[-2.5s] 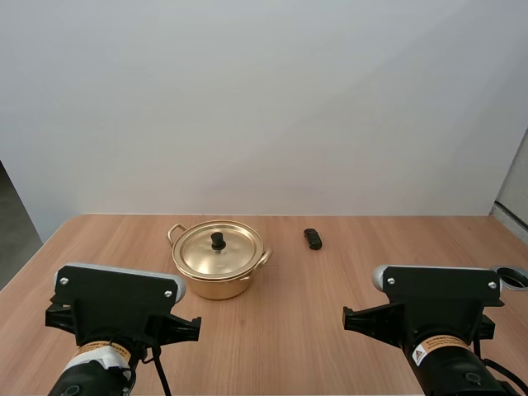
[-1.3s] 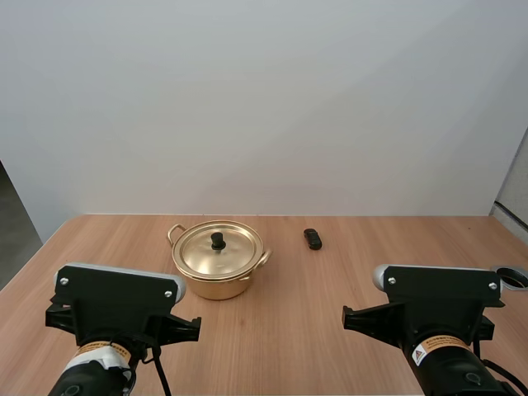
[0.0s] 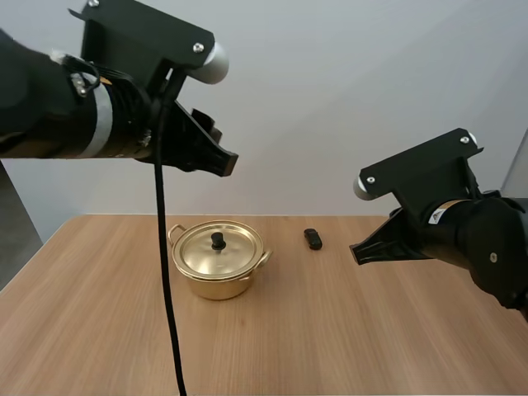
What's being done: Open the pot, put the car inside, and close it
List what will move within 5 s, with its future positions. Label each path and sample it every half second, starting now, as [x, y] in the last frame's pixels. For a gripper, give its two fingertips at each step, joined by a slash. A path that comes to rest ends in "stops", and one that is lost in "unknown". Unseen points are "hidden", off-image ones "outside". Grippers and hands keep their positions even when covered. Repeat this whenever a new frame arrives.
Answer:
gold pot lid with black knob: [218, 248] [218, 248] [218, 248] [222, 229] [225, 209] [218, 133] [211, 57] [208, 13] [212, 17] [207, 11] [207, 30]
small black toy car: [313, 238] [313, 238] [313, 238] [313, 238] [313, 238] [313, 238] [313, 238] [312, 235] [311, 227] [242, 234] [209, 252]
robot's left gripper: [179, 120]/[211, 136] [198, 170]/[232, 179] [206, 231]/[232, 234] [205, 230]/[226, 234] [219, 200]/[230, 202] [187, 24]/[205, 23] outside outside outside outside outside
robot's right gripper: [399, 217]/[399, 217] [358, 209]/[358, 209] [362, 209]/[362, 209] [365, 210]/[365, 210] [360, 210]/[360, 210] [322, 184]/[354, 178] [315, 210]/[340, 206] [305, 228]/[328, 222] [306, 227]/[319, 224] [236, 214]/[249, 210] [241, 229]/[249, 224]

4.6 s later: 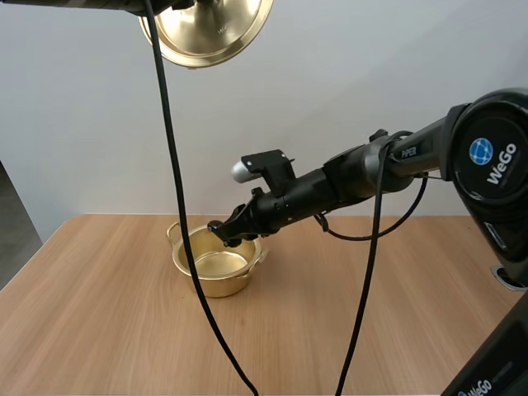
gold pot lid with black knob: [205, 9] [208, 35] [212, 144] [216, 233] [216, 245] stops
small black toy car: [227, 236] [205, 257] [211, 265] [216, 272] hidden hidden hidden hidden hidden hidden hidden
robot's left gripper: outside [190, 21]/[208, 21] [202, 191]/[214, 193] [212, 221]/[223, 223] [211, 236]/[222, 240] [200, 197]/[232, 204] [141, 177]/[184, 184] [118, 219]/[169, 217] [142, 267]/[189, 267] [141, 262]/[191, 263] [135, 275]/[186, 275]
robot's right gripper: [222, 228]/[234, 223] [260, 216]/[262, 215] [354, 192]/[354, 192] [341, 190]/[341, 190] [341, 190]/[341, 190] [341, 190]/[341, 190] [337, 175]/[337, 175] [350, 178]/[350, 178] [356, 210]/[356, 210] [356, 211]/[356, 211] [396, 196]/[396, 196]

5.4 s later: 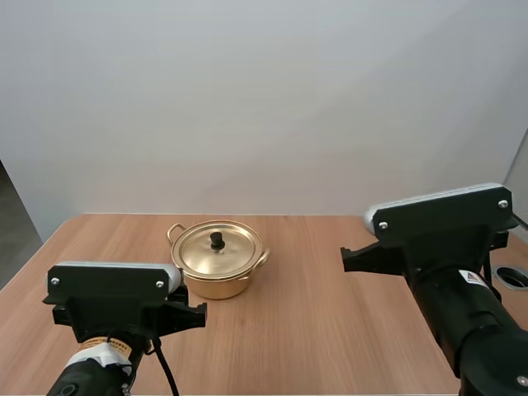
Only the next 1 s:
robot's left gripper: [128, 275]/[180, 276] [149, 277]/[161, 277] [155, 276]/[155, 276]
robot's right gripper: [405, 214]/[405, 214] [349, 230]/[349, 230] [369, 268]/[369, 268]

